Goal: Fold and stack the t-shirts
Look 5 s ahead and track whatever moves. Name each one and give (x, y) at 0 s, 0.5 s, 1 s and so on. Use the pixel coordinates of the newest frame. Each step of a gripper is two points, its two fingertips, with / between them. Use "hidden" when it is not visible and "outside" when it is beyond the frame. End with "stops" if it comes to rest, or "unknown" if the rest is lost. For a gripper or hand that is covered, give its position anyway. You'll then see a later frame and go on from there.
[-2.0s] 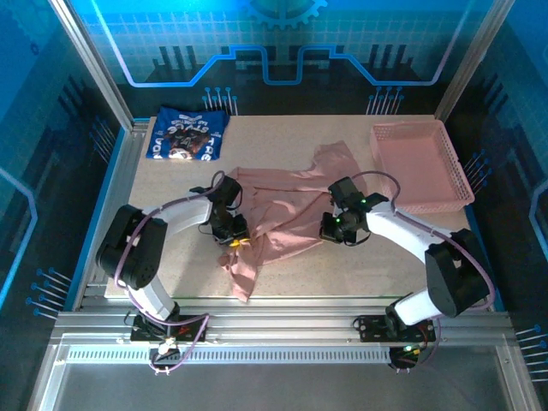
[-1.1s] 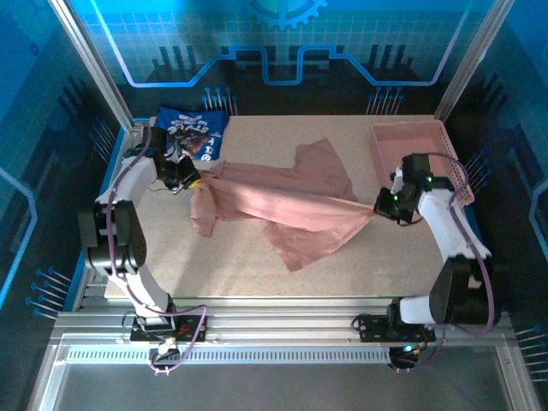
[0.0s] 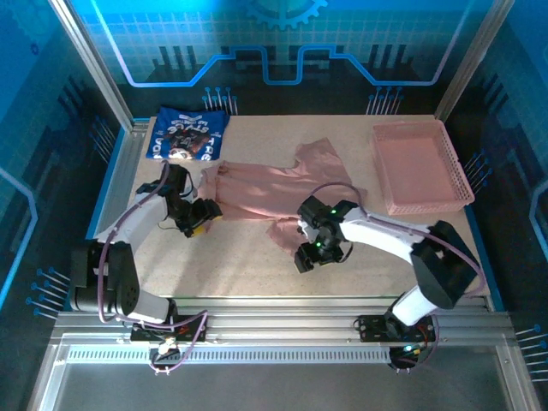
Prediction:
pink t-shirt: (287, 195) (287, 195) (285, 195) (282, 197) (279, 204) (279, 205) (279, 205) (279, 178) (278, 132) (260, 101) (266, 109)
robot's left gripper: (203, 229)/(219, 218) (202, 230)/(217, 224) (200, 215)/(200, 214) (171, 205)/(171, 204) (171, 253)/(177, 241) (177, 248)/(192, 235) (176, 253)/(192, 245) (170, 209)/(170, 209) (134, 95)/(134, 95) (66, 21)/(66, 21) (93, 44)/(93, 44)
robot's right gripper: (303, 269)/(321, 264) (317, 266)/(319, 266) (328, 248)/(328, 248) (374, 235)/(374, 236) (367, 261)/(368, 261) (365, 259)/(366, 260) (363, 254)/(363, 254) (367, 207)/(368, 208) (412, 56)/(412, 56) (479, 4)/(479, 4) (513, 4)/(514, 4)

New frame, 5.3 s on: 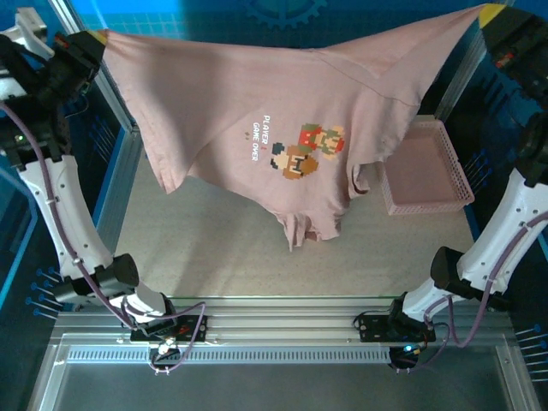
pink t-shirt: (274, 119) (277, 106) (272, 86) (272, 154) (269, 187) (266, 191) (263, 190) (260, 188) (258, 182) stops
robot's left gripper: (100, 37)/(100, 37) (148, 17)/(148, 17) (121, 3)/(121, 2) (174, 165)/(175, 164) (166, 231)/(166, 231) (161, 254)/(161, 253) (159, 244)/(159, 243) (157, 217)/(157, 217) (156, 201)/(157, 201) (161, 191)/(161, 191) (165, 186)/(176, 175)
robot's right gripper: (485, 10)/(486, 11) (411, 21)/(411, 21) (426, 12)/(427, 12) (379, 196)/(379, 197) (383, 243)/(383, 244) (372, 252)/(372, 253) (358, 223)/(359, 224) (352, 195)/(353, 195) (351, 173)/(351, 173) (350, 161)/(350, 161) (345, 157)/(356, 160)

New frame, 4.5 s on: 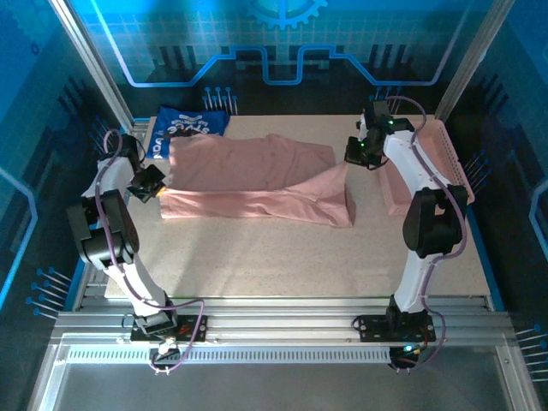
pink t-shirt: (259, 181) (259, 180) (259, 180) (259, 180) (259, 180) (260, 190) (263, 207) (266, 215) stops
robot's left gripper: (161, 191)/(161, 190) (165, 186)/(176, 175) (157, 205)/(169, 187) (166, 216)/(174, 202) (172, 215)/(173, 214) (163, 218)/(163, 218) (167, 238)/(168, 238) (156, 255)/(172, 234) (171, 213)/(192, 195) (200, 213)/(224, 202) (198, 215)/(222, 207)
robot's right gripper: (350, 161)/(350, 161) (345, 157)/(357, 160) (346, 193)/(365, 201) (341, 215)/(357, 224) (344, 223)/(345, 224) (357, 224)/(358, 224) (369, 254)/(370, 255) (364, 246)/(380, 255) (332, 234)/(347, 241) (327, 237)/(338, 244) (321, 231)/(330, 235)

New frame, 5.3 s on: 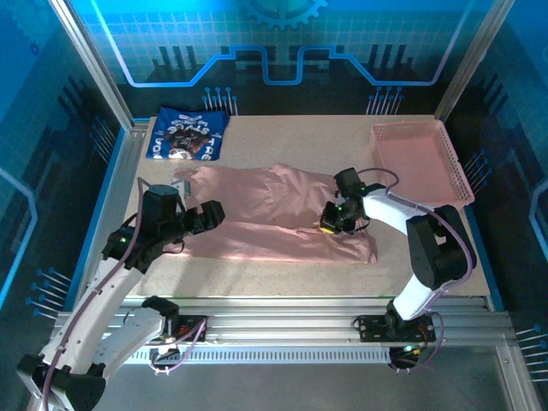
pink t-shirt: (266, 215) (266, 215) (266, 214) (266, 214) (266, 214) (266, 215) (269, 218) (273, 222) (277, 227) (276, 237) (276, 238)
robot's left gripper: (195, 218)/(220, 210) (191, 225)/(217, 217) (185, 241)/(212, 231) (190, 248)/(214, 234) (186, 257)/(198, 246) (184, 272)/(195, 259) (190, 232)/(200, 220) (190, 249)/(196, 243) (196, 261)/(200, 257) (193, 280)/(199, 274) (197, 198)/(219, 181)
robot's right gripper: (323, 228)/(323, 228) (309, 202)/(309, 202) (291, 195)/(303, 198) (337, 219)/(350, 226) (347, 248)/(352, 250) (358, 254)/(363, 257) (349, 236)/(353, 239) (349, 242)/(353, 244) (360, 256)/(365, 258) (365, 260)/(372, 263) (341, 190)/(358, 194)

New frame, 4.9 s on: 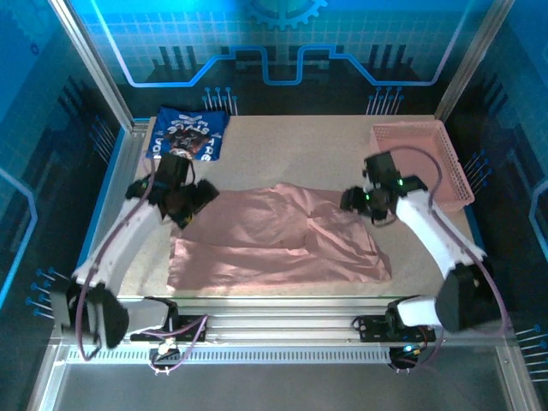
robot's left gripper: (193, 217)/(213, 197) (186, 196)/(207, 186) (170, 197)/(190, 189) (173, 202)/(192, 192) (171, 171)/(193, 157) (178, 190)/(200, 175) (179, 216)/(199, 199) stops
robot's right gripper: (346, 206)/(363, 212) (332, 188)/(347, 189) (332, 191)/(346, 192) (335, 195)/(344, 195) (335, 185)/(336, 185) (332, 188)/(333, 188) (310, 267)/(314, 265) (326, 223)/(339, 225) (328, 229)/(339, 233) (327, 233)/(336, 236) (330, 231)/(330, 231)

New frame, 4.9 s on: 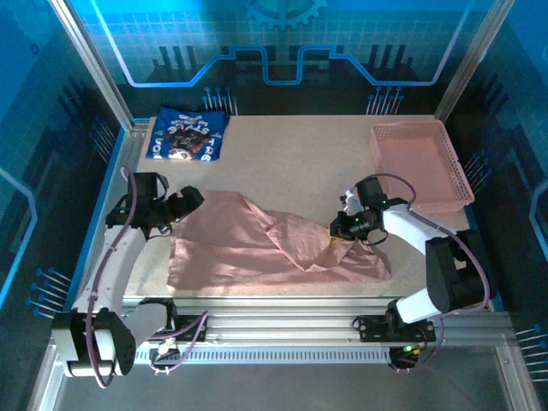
pink t-shirt: (270, 246) (271, 243) (275, 235) (278, 232) (278, 230) (278, 230) (278, 230) (279, 229) (280, 238) (280, 248) (280, 249)
robot's left gripper: (177, 216)/(199, 199) (175, 221)/(198, 205) (168, 211)/(191, 196) (170, 201)/(189, 189) (171, 198)/(187, 188) (179, 196)/(184, 193) (183, 195)/(183, 194) (183, 190)/(183, 190) (177, 199)/(177, 199) (176, 221)/(176, 221) (173, 236)/(173, 236)
robot's right gripper: (330, 234)/(331, 234) (337, 195)/(338, 195) (346, 162)/(346, 162) (343, 145)/(344, 145) (331, 130)/(331, 130) (331, 134)/(332, 134) (333, 136)/(333, 136) (341, 131)/(341, 131) (358, 169)/(359, 169) (384, 221)/(385, 221) (381, 246)/(381, 246)

